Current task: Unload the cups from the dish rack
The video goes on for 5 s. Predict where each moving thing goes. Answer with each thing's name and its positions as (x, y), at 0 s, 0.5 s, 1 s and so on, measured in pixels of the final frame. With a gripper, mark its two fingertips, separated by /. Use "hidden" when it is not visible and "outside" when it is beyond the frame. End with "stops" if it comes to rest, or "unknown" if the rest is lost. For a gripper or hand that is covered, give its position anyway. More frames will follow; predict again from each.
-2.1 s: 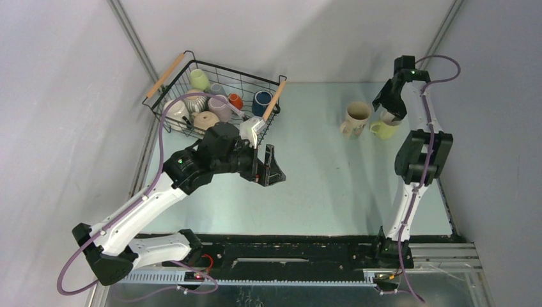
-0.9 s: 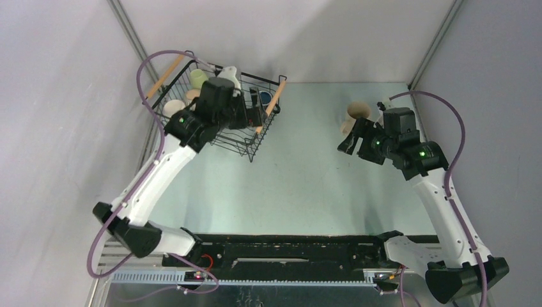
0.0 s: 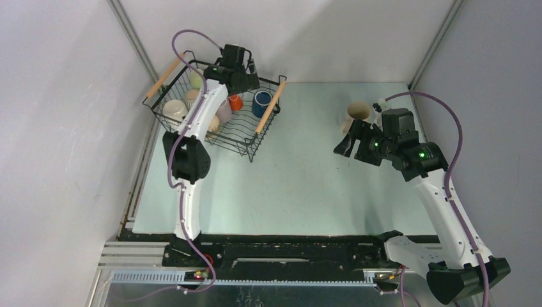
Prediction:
dark blue mug: (263, 103) (263, 104) (263, 105) (263, 106) (262, 106) (259, 105) (251, 104) stops
robot's left gripper: (234, 93)/(256, 87) (243, 99)/(263, 94) (246, 102)/(266, 97) (247, 102)/(267, 97) (249, 101)/(268, 97) (249, 100)/(265, 96) (235, 102)/(250, 97) (236, 100)/(256, 94) (240, 94)/(260, 88) (242, 102)/(261, 98) (243, 101)/(262, 99)
robot's right gripper: (335, 150)/(354, 156) (335, 151)/(354, 156) (334, 151)/(353, 157) (334, 151)/(353, 157) (333, 152)/(353, 157) (333, 152)/(353, 157) (332, 152)/(351, 158) (330, 153)/(350, 158) (328, 154)/(348, 159) (326, 155)/(346, 159) (323, 157)/(343, 161)

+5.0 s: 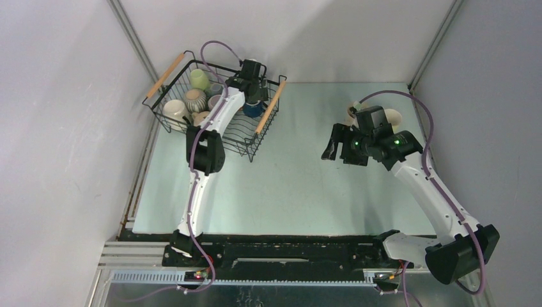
dark blue mug: (253, 107) (247, 105) (244, 104) (242, 101) (242, 100) (245, 101) (248, 103) (253, 101) (259, 97) (263, 94) (269, 94)
robot's left gripper: (243, 101)/(262, 99) (238, 101)/(257, 99) (233, 100)/(253, 97) (230, 94)/(251, 91) (230, 95)/(251, 91) (233, 93)/(254, 88) (237, 98)/(257, 91) (242, 100)/(261, 91) (249, 100)/(266, 90) (256, 91)/(267, 75) (262, 93)/(271, 76)
robot's right gripper: (323, 157)/(343, 161) (318, 156)/(338, 159) (313, 155)/(332, 157) (297, 146)/(315, 148) (278, 121)/(293, 122) (266, 115)/(278, 116) (258, 113)/(268, 115) (254, 107)/(262, 109) (257, 104)/(262, 107) (264, 98)/(264, 98) (269, 99)/(269, 99)

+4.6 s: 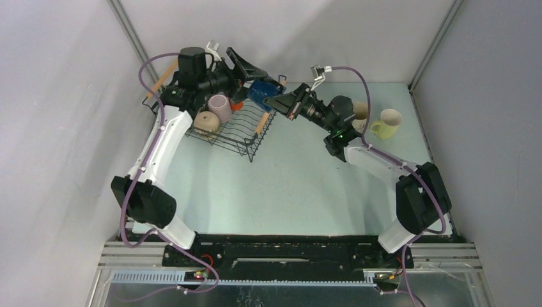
dark blue mug: (264, 93) (271, 94) (283, 94) (305, 108) (317, 118) (318, 120) (325, 128) (326, 126) (326, 128) stops
robot's left gripper: (257, 92)/(267, 75) (264, 93)/(273, 76) (264, 85)/(274, 68) (251, 82)/(266, 69) (239, 111)/(260, 108) (230, 128)/(252, 127) (230, 133)/(252, 131) (231, 133)/(252, 132) (233, 134)/(255, 132) (234, 134)/(256, 132) (222, 122)/(247, 118)
robot's right gripper: (265, 98)/(265, 98) (271, 100)/(271, 100) (281, 100)/(281, 100) (310, 111)/(310, 111) (309, 119)/(309, 119) (310, 123)/(310, 123) (318, 130)/(318, 130) (319, 128)/(319, 128) (317, 129)/(320, 130) (312, 127)/(320, 127) (308, 113)/(329, 115)

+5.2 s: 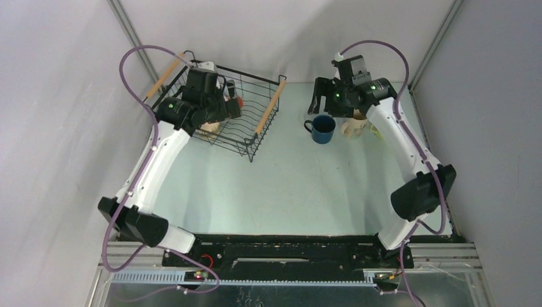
robot's left gripper: (212, 116)/(238, 110) (205, 102)/(228, 93) (193, 113)/(209, 97) (194, 113)/(205, 97) (196, 115)/(205, 102) (198, 115)/(205, 102) (202, 119)/(210, 107) (203, 118)/(208, 111) (206, 113)/(208, 111) (203, 119)/(212, 107) (201, 125)/(217, 111)
robot's right gripper: (310, 112)/(332, 115) (301, 127)/(323, 128) (306, 135)/(328, 136) (307, 140)/(329, 140) (307, 141)/(328, 141) (306, 140)/(327, 140) (305, 143)/(326, 143) (305, 144)/(326, 144) (303, 146)/(324, 145) stops

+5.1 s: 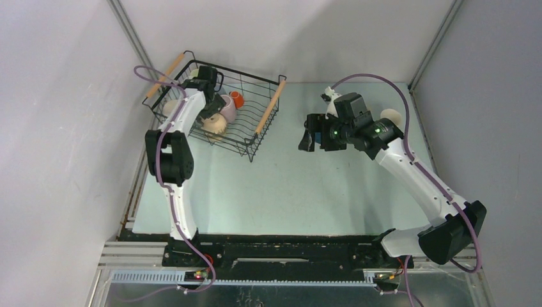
pale pink mug: (224, 108) (224, 108) (224, 108) (224, 108) (224, 108) (224, 109) (224, 110) (226, 110) (228, 106) (231, 104) (235, 98)
robot's left gripper: (203, 125)/(218, 112) (206, 126)/(217, 117) (216, 128)/(229, 119) (213, 110)/(230, 99) (209, 103)/(227, 92) (213, 107)/(231, 97) (215, 110)/(232, 101) (216, 110)/(233, 101) (217, 104)/(235, 94) (220, 102)/(238, 92) (223, 97)/(242, 85)
robot's right gripper: (300, 147)/(321, 145) (301, 150)/(322, 149) (299, 150)/(319, 149) (296, 149)/(317, 148) (296, 150)/(317, 149) (296, 151)/(316, 150) (295, 152)/(316, 151) (295, 152)/(316, 151) (295, 151)/(315, 150) (290, 146)/(310, 145) (272, 123)/(288, 125)

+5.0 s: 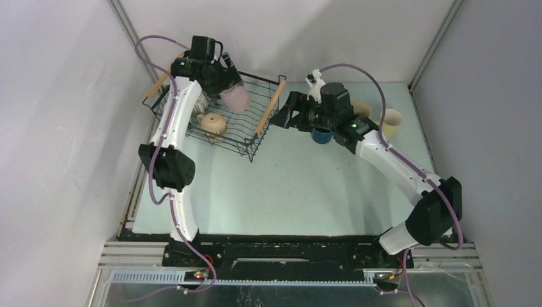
pale pink mug: (235, 98) (239, 97) (242, 98) (247, 95) (251, 92) (254, 94) (280, 105) (314, 119) (367, 145) (392, 158) (398, 157)
robot's left gripper: (223, 97)/(242, 84) (226, 97)/(244, 83) (231, 98)/(248, 82) (236, 98)/(250, 81) (243, 94)/(255, 76) (245, 99)/(255, 80) (245, 99)/(256, 81) (244, 108)/(259, 95) (257, 130)/(276, 125) (254, 136)/(275, 134) (253, 137)/(273, 137)
robot's right gripper: (270, 121)/(286, 123) (253, 100)/(265, 105) (252, 89)/(261, 96) (257, 83)/(261, 90) (252, 91)/(253, 95) (254, 95)/(254, 95) (264, 100)/(264, 100) (298, 118)/(298, 118) (361, 147)/(361, 147) (381, 154)/(381, 154) (389, 152)/(389, 152)

